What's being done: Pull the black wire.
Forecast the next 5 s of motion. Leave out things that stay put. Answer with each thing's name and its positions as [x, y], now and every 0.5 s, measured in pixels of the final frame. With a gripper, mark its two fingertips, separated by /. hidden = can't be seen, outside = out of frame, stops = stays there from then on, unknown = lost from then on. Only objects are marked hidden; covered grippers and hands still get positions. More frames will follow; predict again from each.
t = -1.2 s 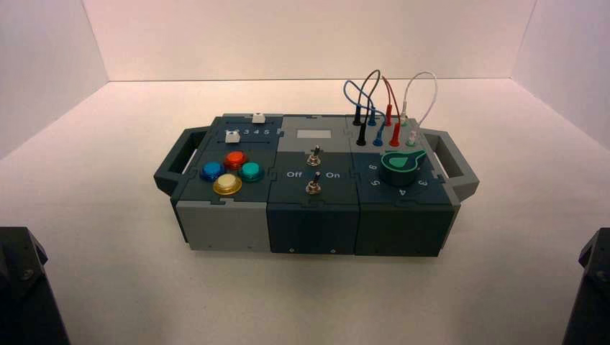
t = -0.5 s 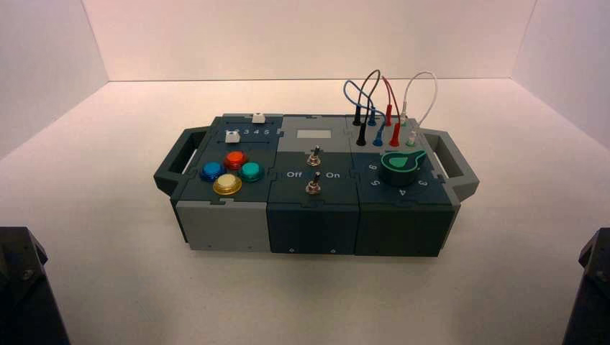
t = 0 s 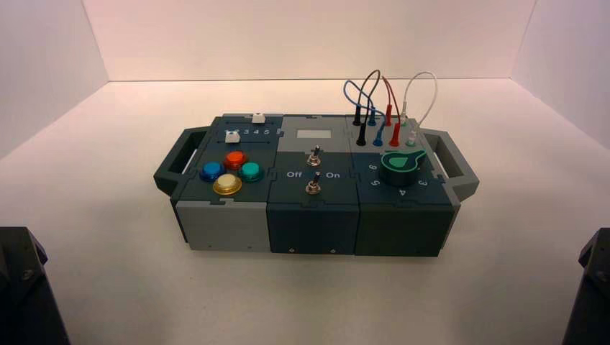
robot's left gripper: outside [184, 26]/[184, 26] [231, 55]/[232, 55] [233, 49]/[233, 49] [233, 46]/[233, 46] [233, 45]/[233, 45] [234, 39]/[234, 39] [236, 32]/[236, 32] [236, 32]/[237, 32] [240, 17]/[240, 17] [242, 13]/[242, 13]
robot's right gripper: outside [381, 58]/[403, 61] [344, 108]/[387, 110] [349, 122]/[391, 122] [350, 115]/[393, 115] [341, 120]/[382, 119] [354, 128]/[366, 127] [361, 109]/[362, 109] [361, 107]/[361, 107] [349, 112]/[377, 112] [345, 132]/[373, 130]

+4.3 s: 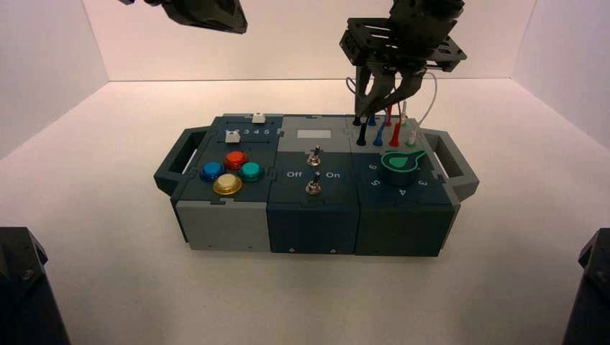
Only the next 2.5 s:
robot's left gripper: [238, 26]/[238, 26] [241, 15]/[241, 15] [242, 10]/[242, 10] [245, 6]/[245, 6] [245, 7]/[245, 7] [251, 18]/[252, 18]
robot's right gripper: [352, 111]/[375, 111] [348, 130]/[376, 128] [355, 132]/[362, 132] [358, 125]/[363, 125] [354, 113]/[359, 113] [340, 107]/[346, 107]

